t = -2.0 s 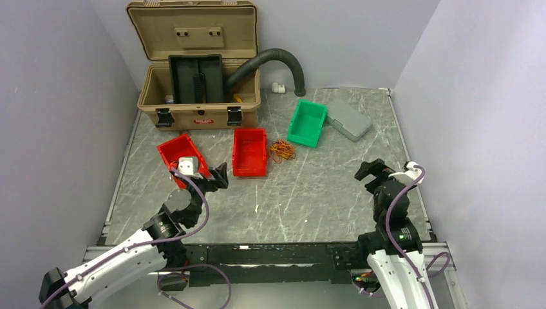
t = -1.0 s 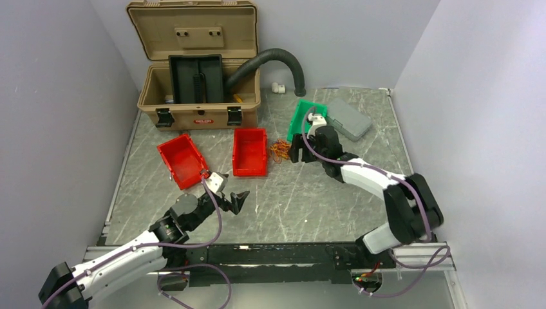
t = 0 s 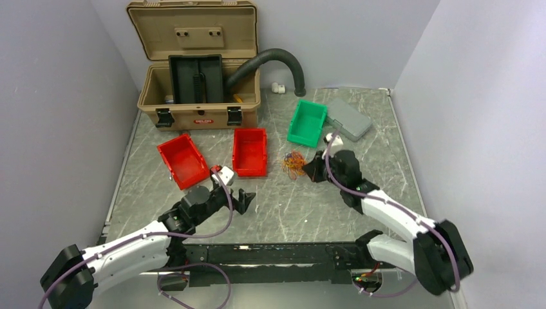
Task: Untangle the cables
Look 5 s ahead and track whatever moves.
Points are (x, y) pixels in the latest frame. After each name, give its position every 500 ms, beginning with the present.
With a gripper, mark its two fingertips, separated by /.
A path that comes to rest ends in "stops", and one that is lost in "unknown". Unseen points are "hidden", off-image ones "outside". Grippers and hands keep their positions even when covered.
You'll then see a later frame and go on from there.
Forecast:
tangle of orange, yellow and purple cables: (294, 164) (296, 189) (296, 194) (295, 193) (294, 195) (292, 196) (289, 199) (288, 200) (289, 201) (293, 200) (293, 197)
robot's left gripper: (236, 178)/(255, 193) (263, 188)/(278, 195) (280, 196)/(291, 198) (283, 199)/(293, 200) (279, 199)/(279, 199) (268, 202)/(268, 202) (267, 206)/(277, 211) (268, 189)/(281, 201) (278, 188)/(290, 201) (286, 192)/(286, 192) (286, 190)/(286, 190)
robot's right gripper: (303, 167)/(303, 167) (302, 184)/(316, 183) (303, 189)/(312, 189) (301, 194)/(304, 194) (318, 189)/(318, 190) (340, 184)/(340, 184) (308, 190)/(321, 190) (297, 207)/(307, 206) (304, 193)/(318, 192) (316, 191)/(331, 195) (319, 190)/(333, 196)

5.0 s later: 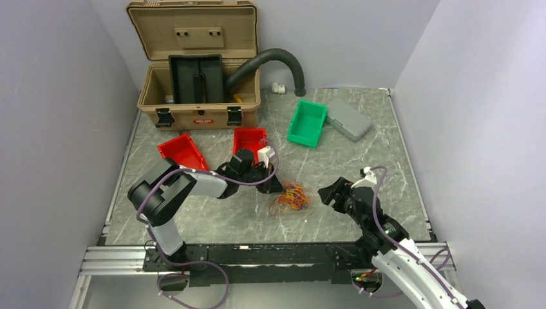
tangle of orange, yellow and purple cables: (293, 197) (293, 193) (294, 191) (301, 186) (312, 183) (306, 184) (292, 190) (289, 190) (286, 192) (286, 194) (281, 197)
robot's left gripper: (285, 191)/(285, 191) (287, 186)/(287, 186) (289, 189)/(289, 189) (278, 176)/(278, 176) (255, 173)/(255, 173) (247, 177)/(256, 180) (258, 178)/(273, 190) (273, 183)/(286, 195) (287, 182)/(299, 192) (292, 188)/(292, 188) (277, 191)/(277, 191)
robot's right gripper: (320, 190)/(334, 196) (303, 202)/(313, 204) (297, 199)/(302, 197) (309, 190)/(309, 190) (334, 186)/(334, 186) (321, 181)/(335, 186) (321, 183)/(341, 189) (314, 186)/(333, 190) (309, 188)/(327, 193) (318, 190)/(320, 191) (344, 187)/(344, 188)

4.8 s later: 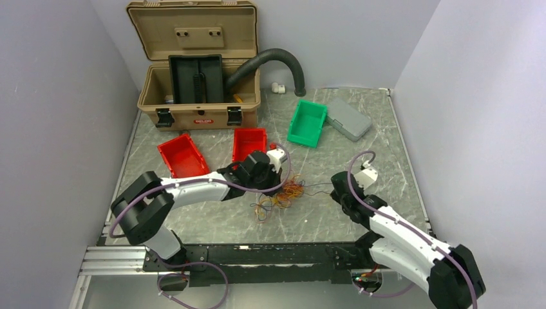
tangle of orange, yellow and purple cables: (282, 195) (278, 201) (282, 194) (287, 196) (304, 192) (323, 188) (329, 187) (322, 184) (315, 184) (310, 179) (305, 182)
robot's left gripper: (282, 189)/(282, 189) (276, 194)/(276, 194) (286, 186)/(286, 186) (296, 190)/(296, 190) (310, 188)/(310, 188) (287, 164)/(287, 164) (239, 162)/(239, 162) (264, 175)/(279, 188) (296, 170)/(307, 184) (299, 169)/(299, 169) (268, 175)/(268, 175)
robot's right gripper: (338, 189)/(338, 189) (312, 183)/(330, 187) (295, 189)/(309, 185) (297, 189)/(311, 189) (308, 180)/(316, 183) (341, 187)/(343, 189) (356, 181)/(356, 182) (330, 171)/(330, 171) (320, 166)/(320, 166) (339, 172)/(340, 172) (372, 177)/(372, 177)

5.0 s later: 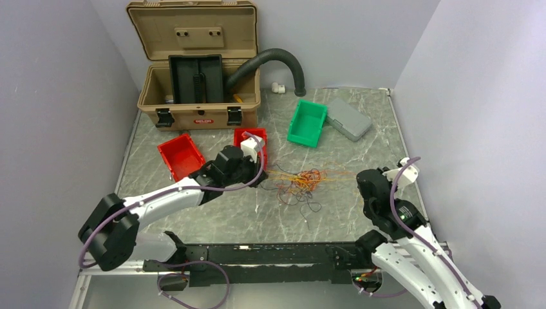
tangle of orange, yellow and purple cables: (305, 183) (295, 188) (289, 193) (290, 194) (296, 186) (304, 177) (305, 180) (300, 184) stops
robot's left gripper: (267, 175)/(267, 175) (266, 180)/(272, 185) (267, 178)/(280, 189) (283, 191)/(284, 192) (263, 168)/(263, 168) (244, 166)/(244, 166) (242, 177)/(245, 178) (264, 173)/(277, 187) (278, 164)/(290, 176) (299, 154)/(308, 164) (307, 168)/(310, 170)
robot's right gripper: (372, 177)/(372, 177) (319, 180)/(340, 183) (295, 187)/(311, 184) (295, 194)/(296, 194) (343, 180)/(343, 180) (371, 179)/(371, 179) (353, 157)/(356, 158) (322, 163)/(344, 165) (340, 177)/(355, 186) (324, 154)/(336, 161) (325, 156)/(325, 156)

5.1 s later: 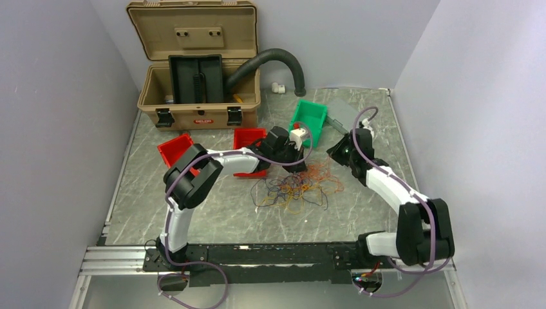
tangle of orange, yellow and purple cables: (300, 184) (313, 180) (315, 174) (313, 171) (291, 187) (292, 188) (319, 181) (324, 179) stops
robot's left gripper: (307, 170)/(307, 170) (277, 183)/(277, 183) (267, 183)/(267, 183) (262, 168)/(262, 168) (282, 153)/(282, 153) (286, 141)/(286, 141) (207, 122)/(207, 122) (201, 129)/(201, 129) (206, 131)/(206, 131) (200, 126)/(200, 126) (185, 120)/(185, 120)
robot's right gripper: (329, 151)/(329, 151) (372, 119)/(372, 119) (386, 87)/(386, 87) (363, 113)/(384, 125) (297, 179)/(313, 172) (290, 177)/(306, 173) (343, 167)/(352, 174) (336, 163)/(356, 172) (325, 153)/(344, 155) (303, 159)/(321, 155) (287, 163)/(293, 160)

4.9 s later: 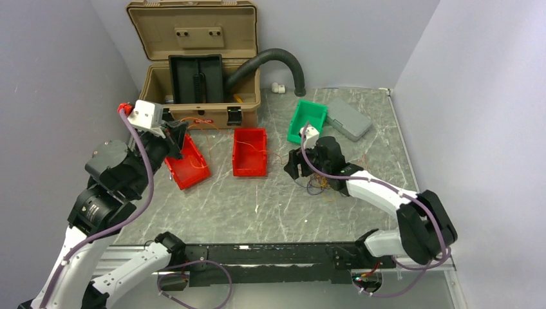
tangle of orange, yellow and purple cables: (325, 178) (321, 178) (318, 178) (315, 180) stops
robot's left gripper: (188, 120)/(188, 120) (198, 129)/(198, 129) (256, 148)/(256, 148) (279, 154)/(282, 157) (281, 153)/(287, 160) (287, 156)/(287, 156) (275, 145)/(275, 145) (257, 142)/(257, 142) (255, 176)/(273, 187) (251, 189)/(272, 197) (261, 189)/(266, 190)
robot's right gripper: (285, 168)/(297, 161) (294, 146)/(295, 145) (290, 148)/(291, 147) (286, 155)/(286, 155) (284, 159)/(285, 159) (286, 159)/(287, 159) (285, 165)/(294, 158) (306, 174)/(321, 173) (314, 168)/(337, 169) stops

